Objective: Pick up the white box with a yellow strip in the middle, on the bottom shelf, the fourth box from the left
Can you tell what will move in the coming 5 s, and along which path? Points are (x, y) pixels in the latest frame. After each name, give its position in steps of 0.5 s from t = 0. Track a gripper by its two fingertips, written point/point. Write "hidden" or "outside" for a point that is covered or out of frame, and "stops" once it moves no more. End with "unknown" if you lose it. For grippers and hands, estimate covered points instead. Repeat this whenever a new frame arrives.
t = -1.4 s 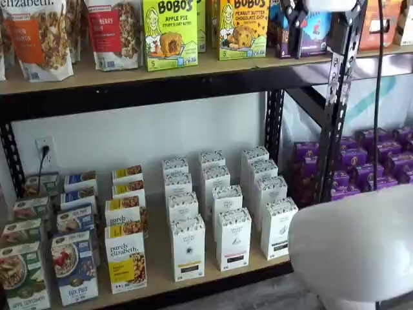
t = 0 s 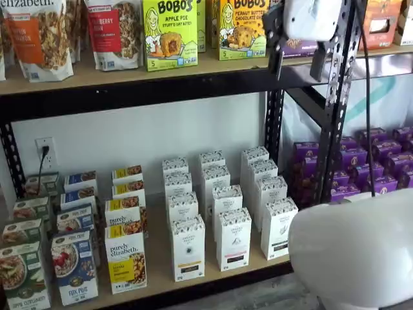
gripper: (275, 74)/(313, 76) (263, 104)/(300, 102) (252, 124)/(288, 122) (241, 143)/(275, 138) (227, 164)/(260, 157) (215, 177)/(246, 170) (207, 191)/(237, 185) (201, 206)/(230, 200) (193, 221)/(221, 215) (189, 227)/(216, 221) (189, 227)/(215, 221)

